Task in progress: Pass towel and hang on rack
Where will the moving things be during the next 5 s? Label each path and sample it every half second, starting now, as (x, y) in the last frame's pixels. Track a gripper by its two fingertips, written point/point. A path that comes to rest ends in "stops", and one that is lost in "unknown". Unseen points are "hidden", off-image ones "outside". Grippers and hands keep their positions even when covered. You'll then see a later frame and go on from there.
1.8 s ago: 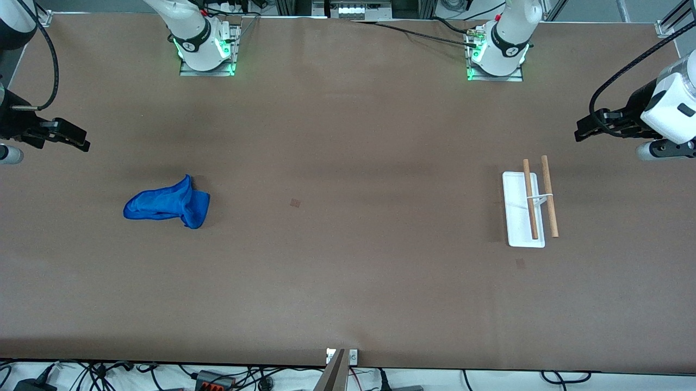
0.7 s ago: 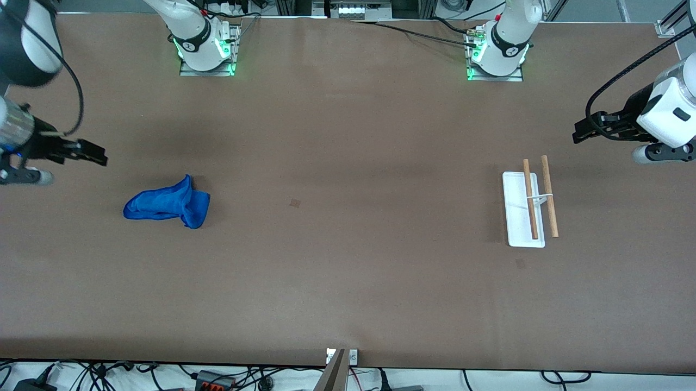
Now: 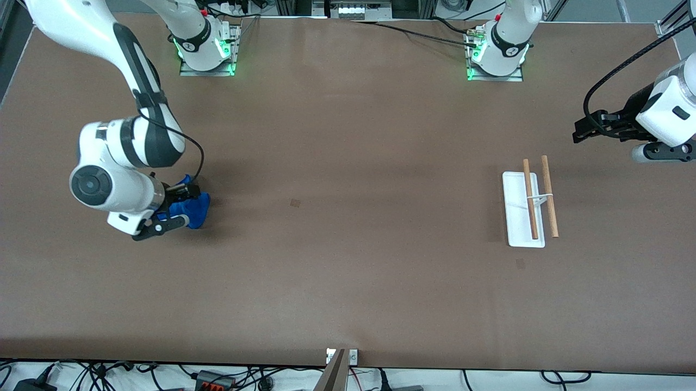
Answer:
blue towel: (171, 203) (171, 203) (177, 207) (183, 211) (227, 215) (303, 202) (358, 186) (370, 187) (372, 192) stops
robot's left gripper: (575, 139)/(618, 138) (576, 139)/(619, 138) (575, 138)/(618, 138) (576, 138)/(619, 138) (572, 135)/(614, 136) (555, 131)/(594, 133) (524, 135)/(548, 160) (452, 139)/(459, 177) (396, 147)/(400, 184) (391, 157)/(396, 194) (379, 164)/(384, 202)
robot's right gripper: (162, 206)/(193, 196) (173, 219)/(200, 206) (183, 215)/(196, 209) (187, 217)/(188, 217) (208, 221)/(210, 220) (301, 193)/(302, 192) (358, 177)/(359, 176) (367, 179)/(368, 178) stops

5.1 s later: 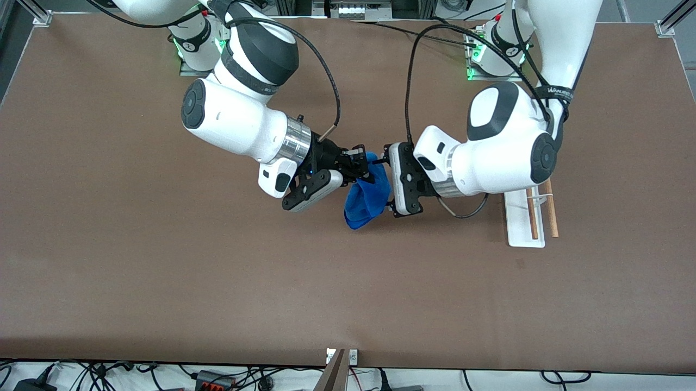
blue towel: (368, 194) (365, 199) (370, 199) (408, 195) (491, 187) (529, 182) (519, 179) (525, 179) (535, 190) (541, 195) (545, 196)
robot's left gripper: (374, 163)/(379, 201) (364, 169)/(367, 190) (368, 181)/(368, 183) (400, 182)/(401, 184) (509, 169)/(511, 170) (536, 152)/(538, 153) (512, 150)/(514, 151) (532, 166)/(534, 166) (550, 182)/(552, 182) (565, 192)/(567, 193) (571, 197)/(574, 199)
robot's right gripper: (370, 182)/(372, 181) (370, 181)/(372, 181) (367, 183)/(375, 178) (324, 199)/(354, 183) (236, 209)/(270, 201) (155, 218)/(194, 217) (79, 212)/(120, 217) (30, 178)/(75, 184) (25, 166)/(70, 170) (38, 147)/(82, 151) (44, 144)/(87, 147)

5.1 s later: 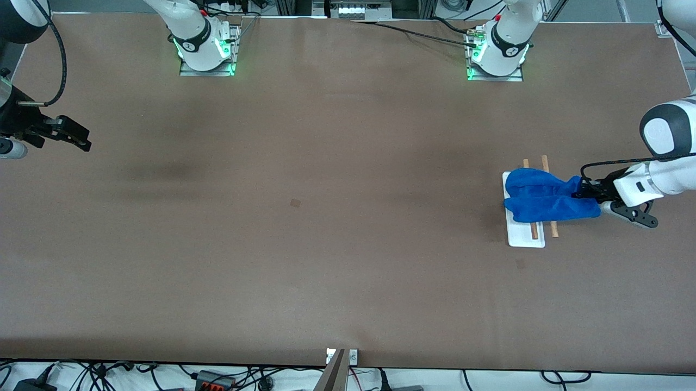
robot's left gripper: (573, 198)/(576, 200) (569, 196)/(587, 204) (569, 197)/(588, 206) (581, 193)/(602, 202) (584, 186)/(609, 193) (574, 173)/(610, 178) (586, 162)/(626, 161) (585, 154)/(625, 152) (588, 153)/(627, 151) (589, 146)/(629, 144) (588, 145)/(629, 144)

